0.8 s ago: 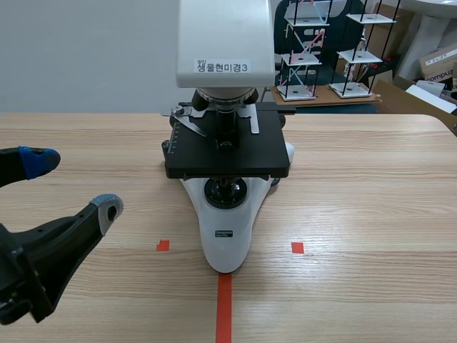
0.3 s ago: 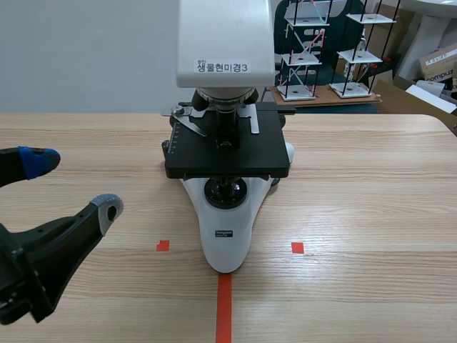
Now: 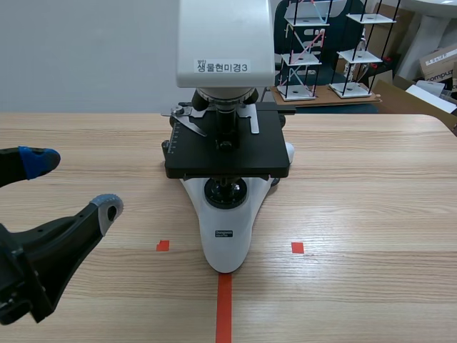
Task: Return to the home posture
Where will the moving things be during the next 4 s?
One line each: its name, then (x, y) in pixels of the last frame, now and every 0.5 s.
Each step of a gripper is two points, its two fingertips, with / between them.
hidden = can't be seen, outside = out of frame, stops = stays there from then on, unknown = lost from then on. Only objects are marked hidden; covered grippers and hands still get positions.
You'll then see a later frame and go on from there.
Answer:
robot's right gripper: outside outside outside outside (348, 60)/(408, 20) (297, 212)/(349, 154) (298, 253)/(344, 183) (299, 254)/(345, 184) (298, 250)/(344, 180)

